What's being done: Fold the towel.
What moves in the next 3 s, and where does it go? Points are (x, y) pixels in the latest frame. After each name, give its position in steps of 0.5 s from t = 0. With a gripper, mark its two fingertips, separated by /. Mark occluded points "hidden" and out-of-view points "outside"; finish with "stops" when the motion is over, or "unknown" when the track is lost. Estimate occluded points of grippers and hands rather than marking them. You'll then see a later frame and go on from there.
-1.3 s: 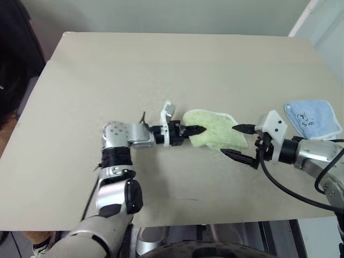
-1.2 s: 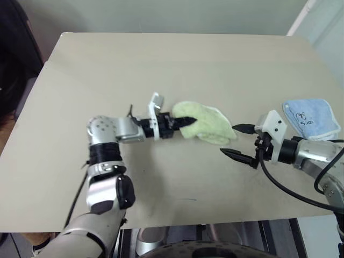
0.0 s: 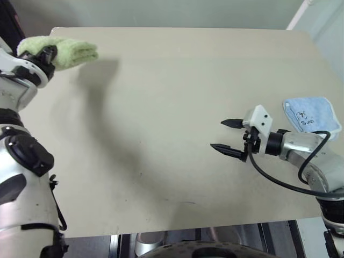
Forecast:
green towel: (57, 53) (47, 72) (46, 99) (54, 105) stops
left gripper: (55, 47)/(56, 51) (45, 72)/(46, 76) (44, 107)/(44, 110) (59, 113)/(60, 116) (64, 110)/(64, 123) (100, 121)/(97, 128) (138, 123)/(124, 118)

